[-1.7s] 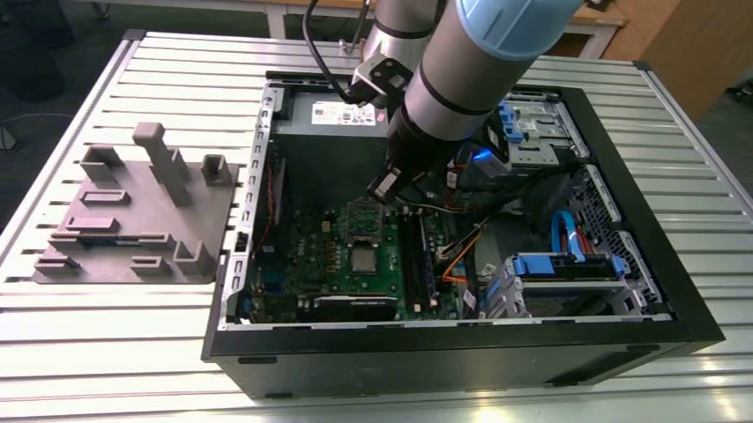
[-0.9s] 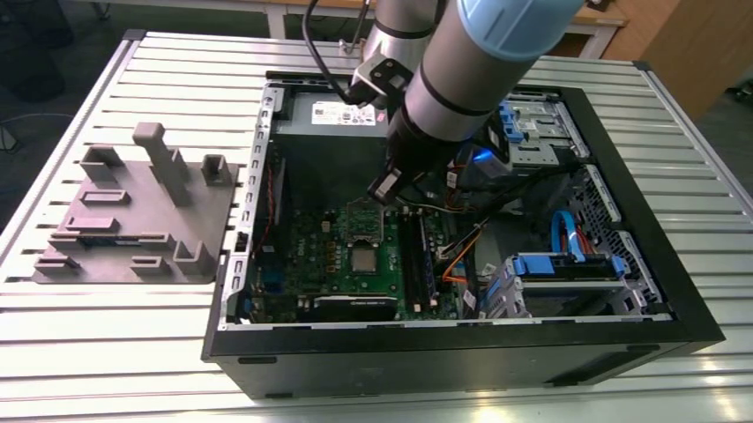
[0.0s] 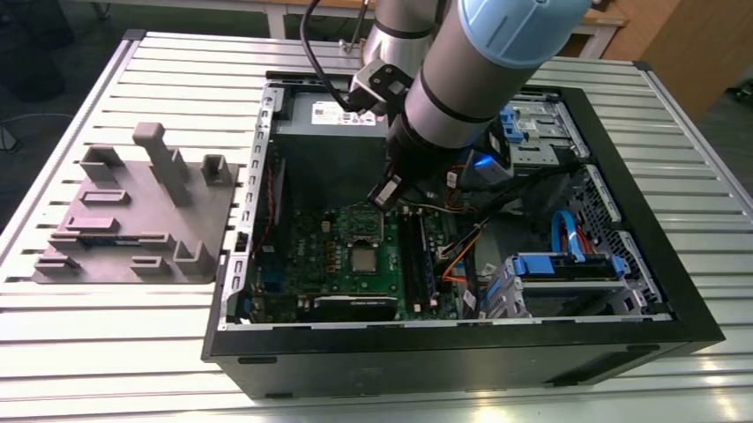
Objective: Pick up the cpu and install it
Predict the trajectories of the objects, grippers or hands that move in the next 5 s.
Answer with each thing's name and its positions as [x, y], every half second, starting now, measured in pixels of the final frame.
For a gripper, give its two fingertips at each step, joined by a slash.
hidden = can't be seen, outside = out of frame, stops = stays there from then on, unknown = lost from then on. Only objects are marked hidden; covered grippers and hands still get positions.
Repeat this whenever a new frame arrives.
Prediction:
gripper: [389, 202]/[389, 202] [389, 203]/[389, 203] [389, 204]/[389, 204] [389, 205]/[389, 205] [389, 206]/[389, 206] [390, 206]/[389, 206] [390, 207]/[390, 208] [390, 210]/[390, 210] [390, 214]/[390, 214] [391, 218]/[390, 219] [391, 223]/[391, 223]

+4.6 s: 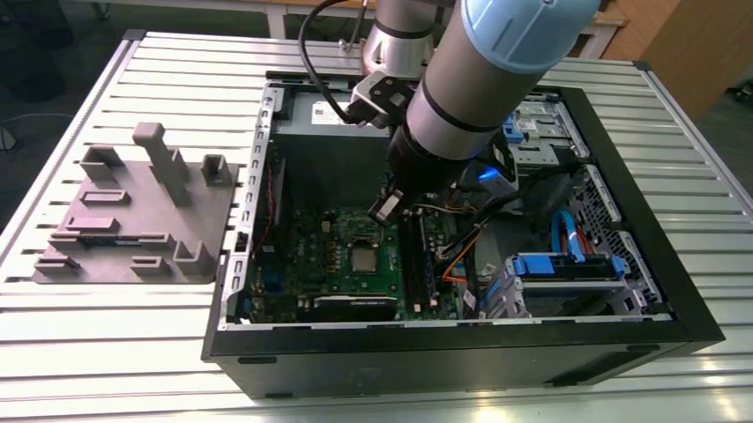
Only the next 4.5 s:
metal CPU socket load plate: [364, 230] [364, 238] [364, 245] [364, 252] [364, 260] stops

